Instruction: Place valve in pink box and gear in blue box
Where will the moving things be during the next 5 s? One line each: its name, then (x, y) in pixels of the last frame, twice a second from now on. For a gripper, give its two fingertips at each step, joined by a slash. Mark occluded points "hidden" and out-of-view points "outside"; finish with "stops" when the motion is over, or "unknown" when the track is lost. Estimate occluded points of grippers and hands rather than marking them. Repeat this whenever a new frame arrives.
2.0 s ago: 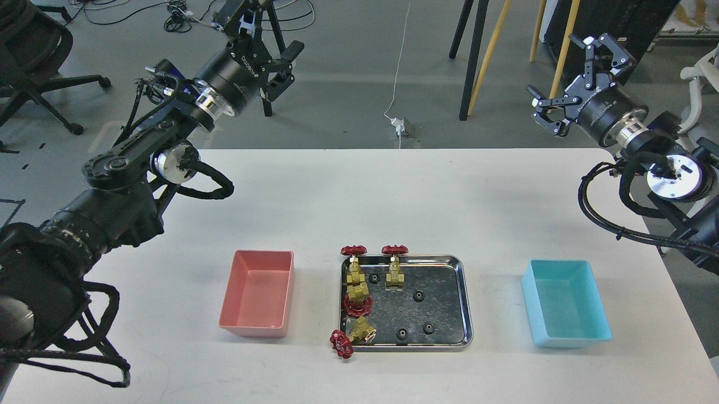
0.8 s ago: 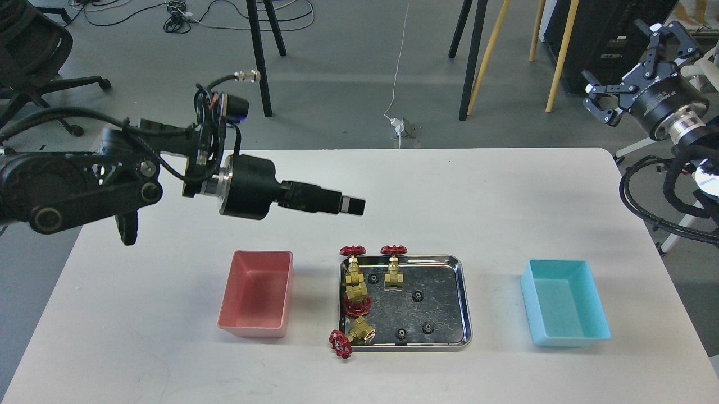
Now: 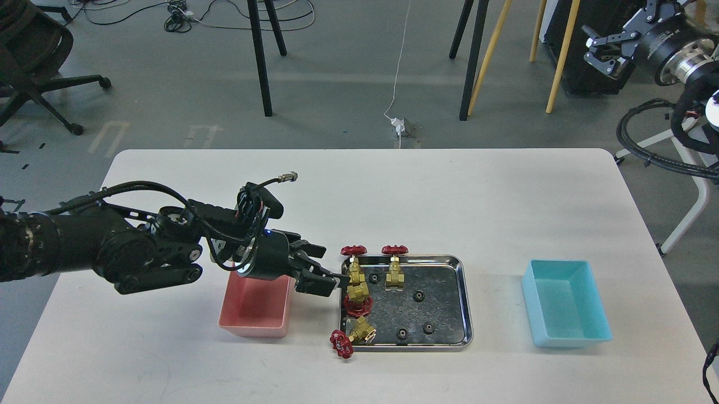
brass valve with red handwheel: (357, 300) (357, 300) (357, 300) (357, 300) (358, 300) (358, 300) (358, 300) (358, 300) (357, 300) (359, 295) (335, 252)
robot's left gripper: (343, 281)/(319, 256) (353, 299)/(331, 271) (353, 308)/(331, 282) (357, 307)/(340, 285) (362, 300)/(347, 281) (363, 299)/(350, 283) (362, 295)/(353, 284) (361, 293)/(355, 286) (358, 292)/(353, 286) (359, 286)/(354, 280) (335, 243)/(330, 238)
robot's right gripper: outside/(582, 24) outside/(571, 45) (609, 10)/(569, 59) (611, 18)/(572, 66) (612, 21)/(572, 69) (612, 26)/(572, 73) (612, 31)/(573, 77) (612, 31)/(573, 78) (613, 32)/(574, 78) (618, 35)/(578, 81) (619, 27)/(578, 74)

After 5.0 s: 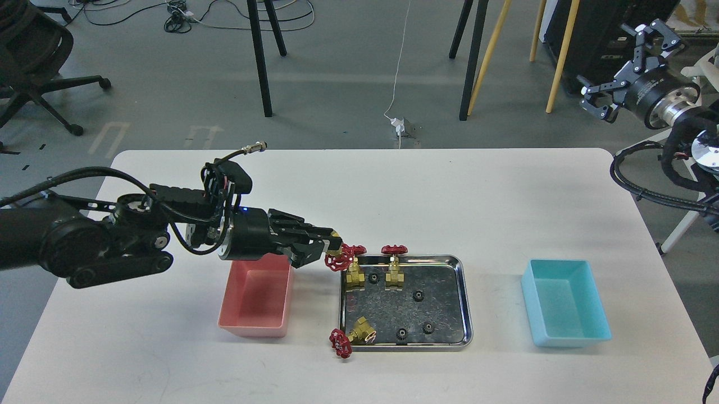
brass valve with red handwheel: (336, 252) (288, 244) (265, 257) (248, 274) (259, 281) (264, 289) (264, 298) stops
robot's left gripper: (337, 244)/(331, 239) (284, 238)/(278, 233) (262, 258)/(256, 253) (242, 268)/(236, 263) (252, 274)/(246, 268) (256, 277)/(238, 260) (259, 196)/(236, 186) (307, 7)/(309, 43) outside/(345, 41) (342, 17)/(351, 59) (344, 25)/(353, 67)
robot's right gripper: (619, 28)/(578, 74) outside/(575, 36) outside/(580, 37) outside/(580, 41) (626, 4)/(581, 52) (628, 7)/(583, 55) (568, 21)/(545, 74) (464, 119)/(498, 139) (444, 267)/(478, 250) (414, 314)/(436, 296) (417, 327)/(438, 308)

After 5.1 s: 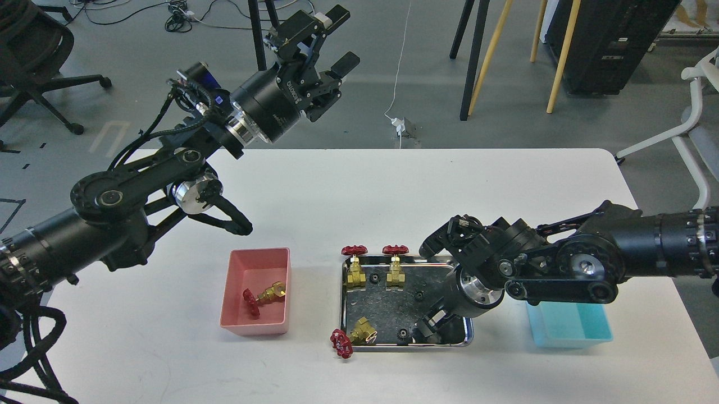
robot's left gripper: (344, 25)/(353, 67) (343, 31)/(352, 72) (339, 34)/(348, 75) (338, 39)/(347, 80) (337, 45)/(346, 85) (337, 45)/(346, 85) (336, 48)/(345, 88) (335, 53)/(344, 92) (335, 54)/(344, 93) (336, 55)/(345, 94) (354, 57)/(363, 97)
robot's right gripper: (420, 327)/(442, 308) (417, 328)/(438, 309) (412, 331)/(432, 313) (416, 331)/(434, 315) (415, 329)/(431, 314) (411, 332)/(427, 316) (419, 336)/(434, 320) (419, 335)/(433, 319) (424, 329)/(427, 325) (447, 283)/(449, 280) (575, 262)/(580, 259)

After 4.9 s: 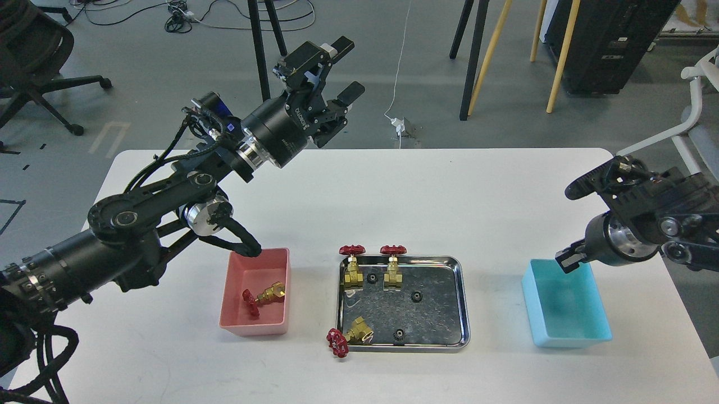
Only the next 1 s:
robot's left gripper: (351, 56)/(360, 96) (365, 55)/(375, 96) (358, 38)/(371, 83)
robot's right gripper: (565, 256)/(569, 255) (558, 270)/(585, 259) (536, 173)/(564, 184)

